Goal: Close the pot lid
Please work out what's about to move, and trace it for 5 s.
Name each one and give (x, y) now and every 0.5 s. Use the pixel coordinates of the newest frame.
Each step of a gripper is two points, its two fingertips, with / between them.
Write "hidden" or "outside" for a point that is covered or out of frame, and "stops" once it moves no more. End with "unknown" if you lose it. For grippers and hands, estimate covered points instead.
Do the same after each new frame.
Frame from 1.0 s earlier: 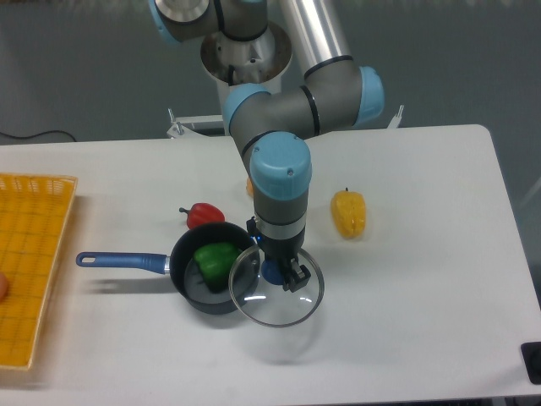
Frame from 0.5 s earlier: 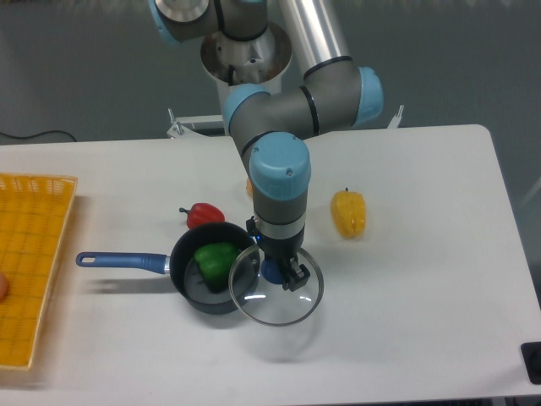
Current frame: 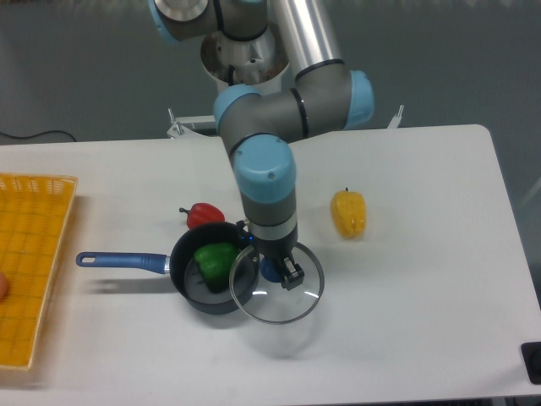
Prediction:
glass pot lid with blue knob: (277, 282) (264, 275) (245, 265) (232, 263) (221, 261) (220, 261) (217, 261) stops
gripper: (287, 280)/(276, 264) (272, 275)/(263, 258) (252, 267)/(244, 250) (234, 264)/(226, 247) (227, 263)/(219, 245) (225, 263)/(217, 245) (222, 263)/(214, 245) (221, 265)/(212, 246) (220, 268)/(209, 243) (225, 274)/(208, 234) (226, 285)/(207, 245)

